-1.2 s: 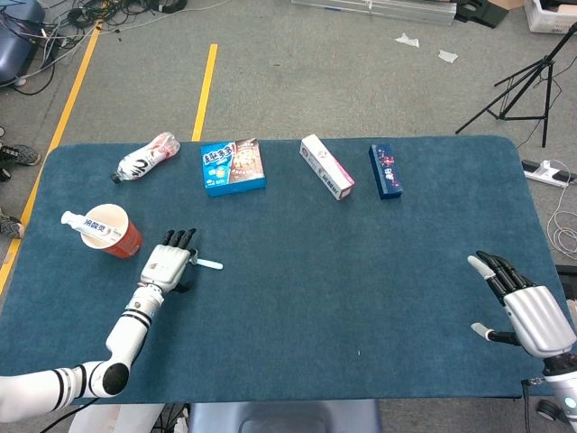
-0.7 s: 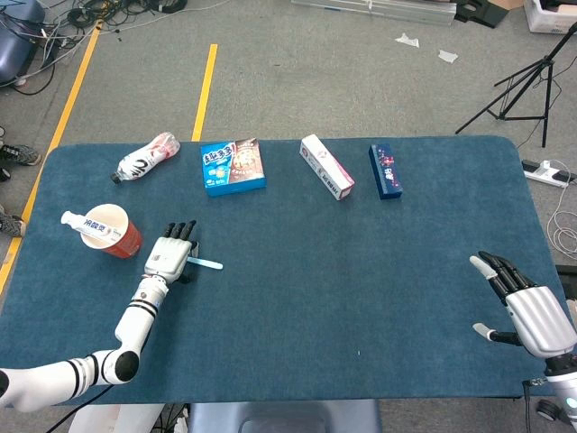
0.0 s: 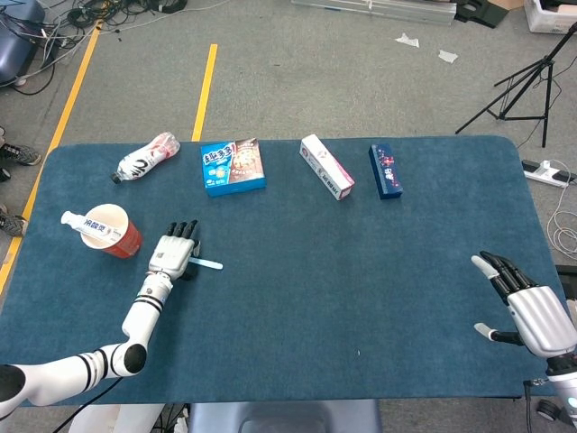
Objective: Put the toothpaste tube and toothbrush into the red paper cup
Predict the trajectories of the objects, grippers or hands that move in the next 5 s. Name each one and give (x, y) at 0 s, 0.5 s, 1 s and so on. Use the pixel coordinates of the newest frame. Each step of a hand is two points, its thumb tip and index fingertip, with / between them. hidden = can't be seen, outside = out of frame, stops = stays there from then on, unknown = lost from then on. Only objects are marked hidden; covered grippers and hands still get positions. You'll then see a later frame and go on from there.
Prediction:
light blue toothbrush: (193, 261) (193, 261) (193, 263) (193, 264) (194, 255) (191, 227) (169, 201) (135, 191) (128, 196) (127, 202) (124, 208)
left robot hand: (195, 272)/(197, 256) (194, 272)/(195, 257) (194, 270)/(194, 259) (195, 269)/(193, 259) (197, 260)/(194, 251) (195, 232)/(190, 223) (175, 205)/(168, 195) (142, 193)/(134, 185) (133, 198)/(125, 190) (133, 204)/(125, 197) (130, 209)/(123, 203)
right robot hand: (475, 325)/(472, 257) (473, 325)/(471, 257) (474, 325)/(472, 257) (473, 326)/(471, 257) (471, 325)/(469, 257) (467, 327)/(463, 258) (461, 330)/(453, 261) stops

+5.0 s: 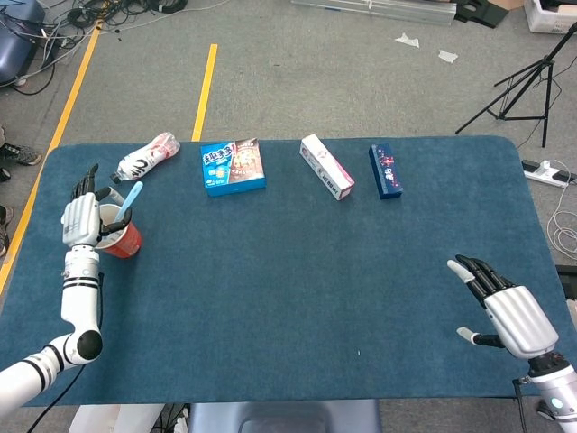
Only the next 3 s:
left robot hand: (130, 209)/(123, 203) (129, 214)/(123, 208) (127, 216)/(122, 209) (125, 217)/(123, 207) (127, 224)/(124, 210) (124, 251)/(122, 217) (84, 309)/(84, 266)
right robot hand: (457, 329)/(448, 262) (457, 329)/(448, 262) (456, 330)/(447, 262) (455, 330)/(446, 262) (456, 329)/(446, 261) (465, 325)/(455, 257) (478, 322)/(465, 256)

